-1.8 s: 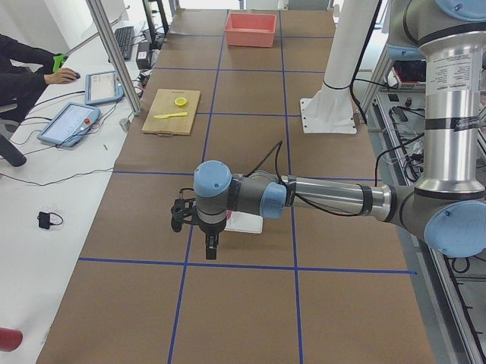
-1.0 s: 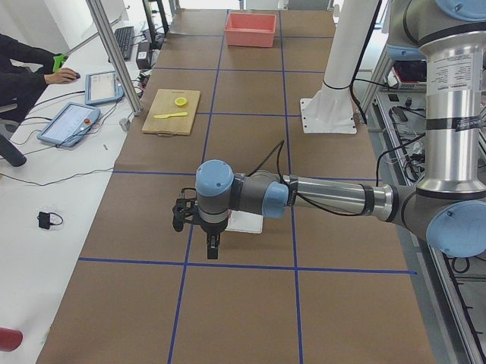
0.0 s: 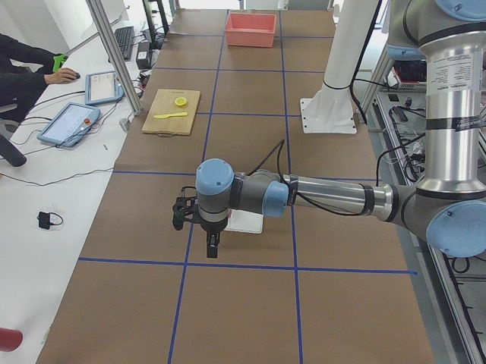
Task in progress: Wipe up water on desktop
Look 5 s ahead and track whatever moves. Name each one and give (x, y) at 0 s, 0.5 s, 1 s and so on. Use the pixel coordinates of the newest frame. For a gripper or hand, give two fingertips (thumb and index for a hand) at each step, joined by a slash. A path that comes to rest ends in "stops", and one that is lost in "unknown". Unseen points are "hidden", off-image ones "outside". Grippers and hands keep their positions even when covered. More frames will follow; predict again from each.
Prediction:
human hand on the right: (72, 80)/(80, 76) (72, 80)/(80, 76) (72, 80)/(80, 76) (72, 80)/(80, 76) (72, 80)/(80, 76) (72, 80)/(80, 76) (60, 82)/(67, 81) (45, 85)/(50, 87) stops
robot's left gripper: (212, 253)/(215, 227) (217, 257)/(219, 230) (217, 253)/(219, 227) (217, 246)/(219, 219) (210, 230)/(209, 204) (197, 221)/(196, 196) (205, 207)/(203, 185) (208, 212)/(205, 189) (210, 213)/(208, 193) (211, 211)/(209, 195) (210, 205)/(210, 201)

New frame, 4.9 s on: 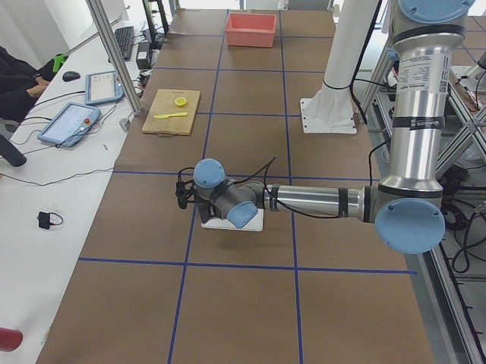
grey and pink cloth: (215, 207) (213, 203) (211, 198) (200, 176) (199, 152) (200, 127) (202, 103) (206, 92) (211, 87) (215, 83) (223, 80)
robot's left gripper: (210, 206)/(209, 201) (211, 202)/(211, 201) (209, 195)/(209, 194) (196, 174)/(196, 173) (183, 128)/(183, 127) (193, 107)/(192, 106) (197, 92)/(196, 92) (199, 81)/(199, 80) (207, 72)/(206, 72) (211, 72)/(211, 72) (218, 72)/(217, 72)
robot's right gripper: outside outside outside outside outside (221, 10)/(216, 7) (222, 35)/(214, 30) (235, 61)/(225, 56) (243, 72)/(232, 66) stops

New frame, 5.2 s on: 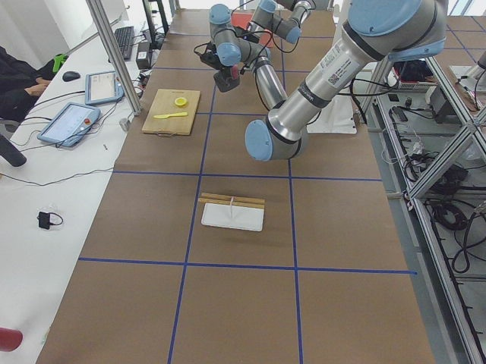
robot's left gripper: (222, 71)/(221, 70) (225, 70)/(225, 70) (225, 73)/(225, 73) (226, 71)/(225, 71) (227, 72)/(225, 71) (229, 76)/(218, 68) (225, 85)/(210, 73) (222, 93)/(208, 79) (218, 100)/(205, 87) (215, 105)/(203, 91) (213, 107)/(201, 93)
robot's right gripper: (241, 73)/(231, 67) (240, 74)/(231, 68) (236, 73)/(234, 72) (236, 74)/(235, 73) (236, 73)/(236, 72) (234, 71)/(234, 71) (231, 60)/(231, 60) (229, 53)/(229, 53) (229, 55)/(229, 55) (238, 64)/(238, 63) (249, 72)/(249, 72)

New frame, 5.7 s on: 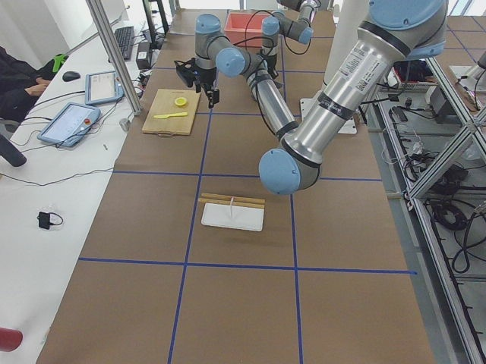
grey and pink cloth: (270, 86) (262, 89) (254, 92) hidden hidden hidden hidden hidden hidden hidden hidden
robot's right gripper: (269, 83)/(269, 83) (268, 83)/(268, 83) (257, 81)/(257, 81) (242, 73)/(242, 72) (235, 63)/(235, 63) (236, 61)/(236, 60) (253, 72)/(253, 72) (272, 75)/(272, 75) (264, 73)/(264, 73) (248, 70)/(248, 70) (238, 64)/(238, 64)

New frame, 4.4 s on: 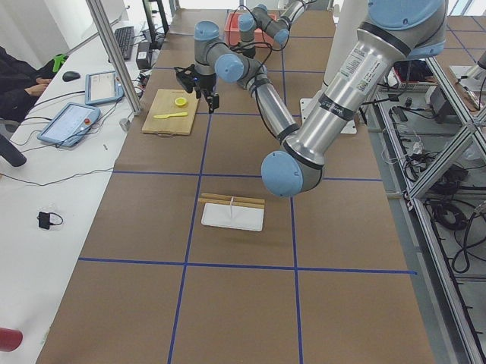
grey and pink cloth: hidden hidden hidden hidden (234, 27) (244, 29) (254, 31) stops
robot's left gripper: (211, 113)/(199, 99) (210, 113)/(199, 99) (210, 113)/(199, 99) (210, 113)/(199, 99) (210, 113)/(199, 99) (208, 115)/(197, 101) (198, 138)/(189, 122) (185, 186)/(184, 166) (195, 241)/(202, 217) (210, 265)/(214, 239) (215, 262)/(216, 236)
robot's right gripper: (252, 71)/(252, 71) (240, 66)/(240, 65) (231, 56)/(231, 56) (224, 35)/(224, 35) (238, 8)/(237, 8) outside (259, 2)/outside (256, 1)/outside (256, 0)/outside (253, 3)/outside (246, 8)/(246, 2)

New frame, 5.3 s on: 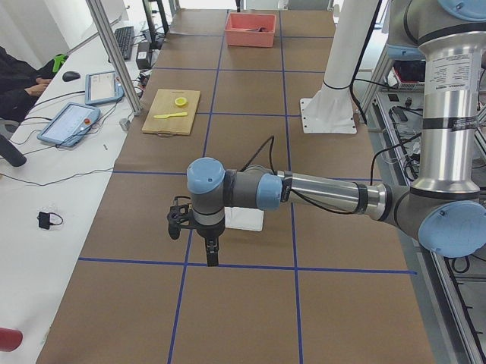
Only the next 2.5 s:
robot's right gripper: (240, 11)/(240, 5) (238, 8)/(238, 2) outside stops

